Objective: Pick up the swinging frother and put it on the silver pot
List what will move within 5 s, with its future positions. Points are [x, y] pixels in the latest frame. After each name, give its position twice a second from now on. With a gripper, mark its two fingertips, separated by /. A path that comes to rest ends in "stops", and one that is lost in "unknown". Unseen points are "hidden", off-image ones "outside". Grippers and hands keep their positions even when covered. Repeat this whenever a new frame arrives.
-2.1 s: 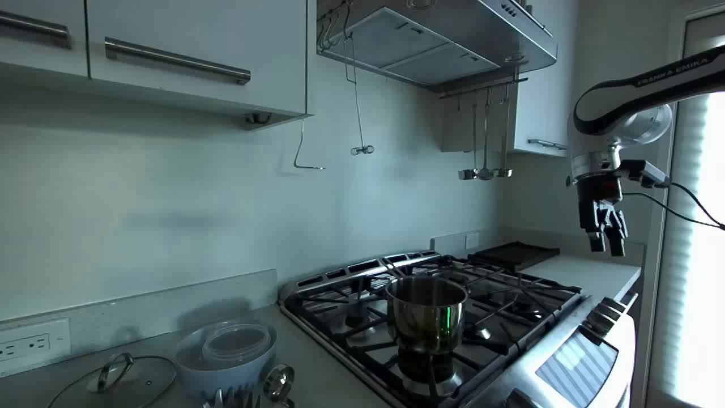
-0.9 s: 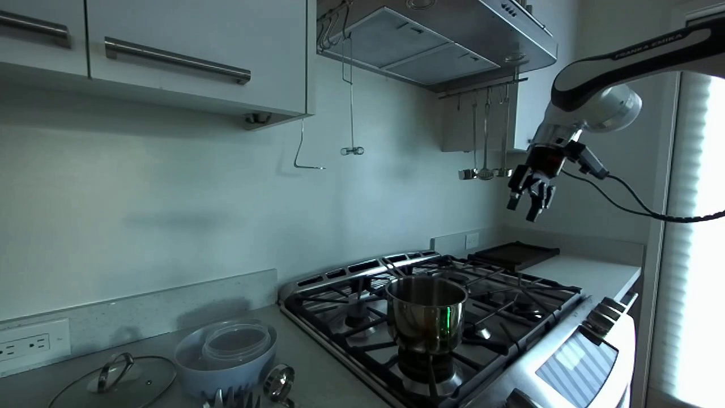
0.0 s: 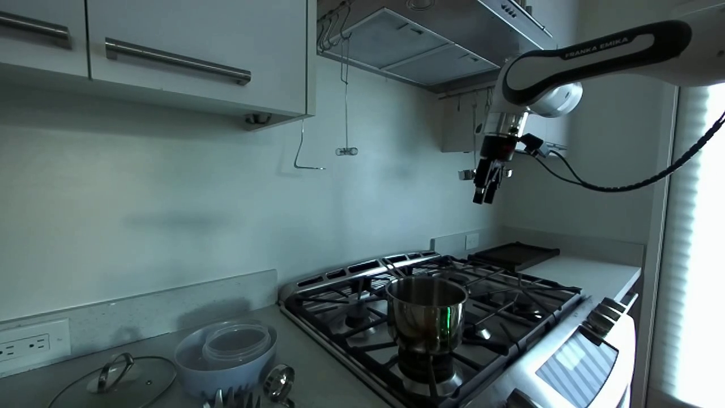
metal wire frother: [347, 96] [343, 95] [336, 94] [353, 95] [331, 93] [344, 96] [352, 96] [347, 94] [338, 94] [351, 96] [347, 96]
gripper: [488, 203]/[478, 203] [467, 190]/[462, 193] [434, 176]/[432, 182] [419, 171]/[420, 174] [405, 153]/[409, 158] [380, 136]/[386, 137] [365, 133]/[373, 132] [353, 135]/[363, 134] [349, 131]/[359, 130] [342, 129]/[349, 127] [339, 128]/[342, 128]

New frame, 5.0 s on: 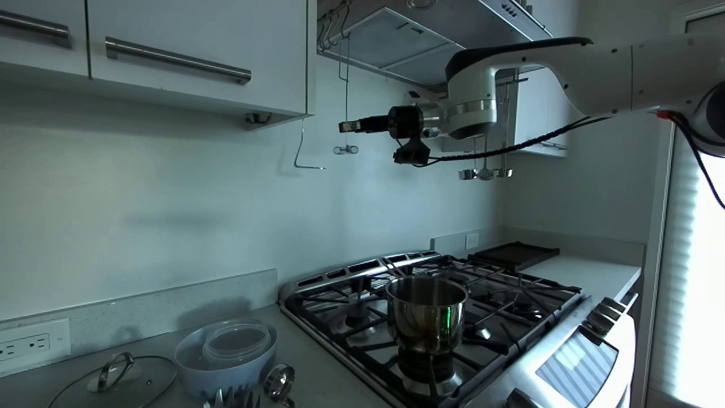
gripper: [339, 128]/[342, 128] [339, 129]/[347, 127] [340, 128]/[354, 125] [336, 125]/[347, 123] [336, 124]/[345, 122] [335, 124]/[350, 121] [334, 124]/[346, 121] [332, 122]/[346, 119] [330, 117]/[333, 116] [331, 114]/[332, 114] [332, 104]/[333, 104]

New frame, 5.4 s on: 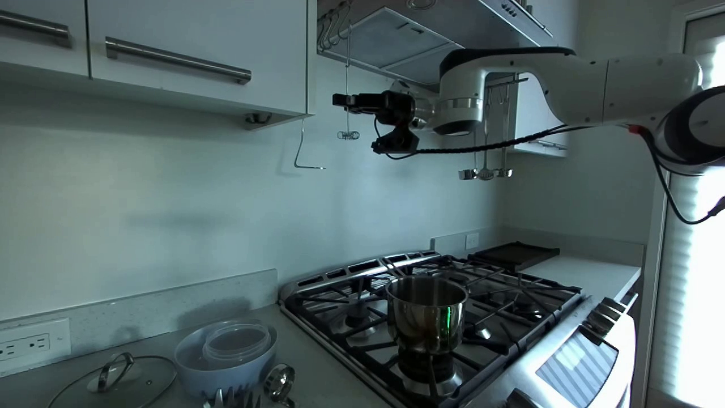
metal wire frother: [348, 83] [354, 84] [360, 90] [370, 108] [382, 131] [393, 155] [403, 173] [412, 190] [411, 205] [409, 234] [408, 250]
gripper: [333, 100]/[334, 100] [339, 101]/[339, 101] [348, 108]/[349, 108] [353, 123]/[353, 122] [368, 148]/[369, 148] [393, 178]/[394, 178] [420, 207]/[421, 206] [424, 216]/[425, 216] [424, 229]/[424, 229] [427, 256]/[427, 255] [428, 267]/[429, 267]

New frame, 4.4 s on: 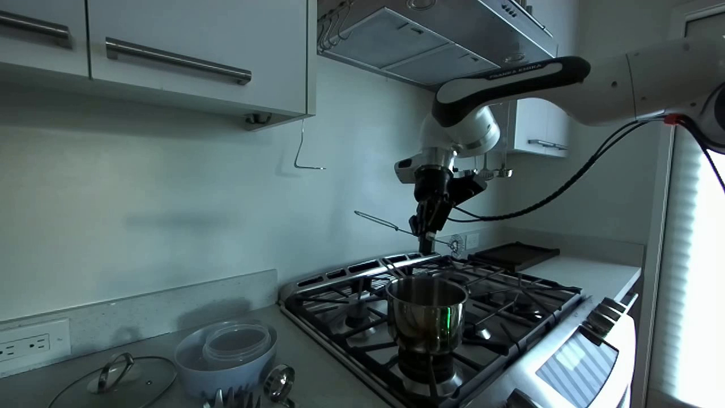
metal wire frother: [409, 231] [408, 247] [407, 262] [405, 277] [405, 281] [409, 279] [420, 282] [428, 283] [430, 288] stops
gripper: [425, 252]/[426, 252] [427, 265]/[428, 265] [429, 280]/[429, 280] [425, 293]/[426, 293] [427, 297]/[428, 297] [429, 295]/[430, 295] [439, 297]/[440, 297] [449, 293]/[450, 293] [452, 301]/[452, 301] [447, 299]/[454, 300] [441, 287]/[456, 290]

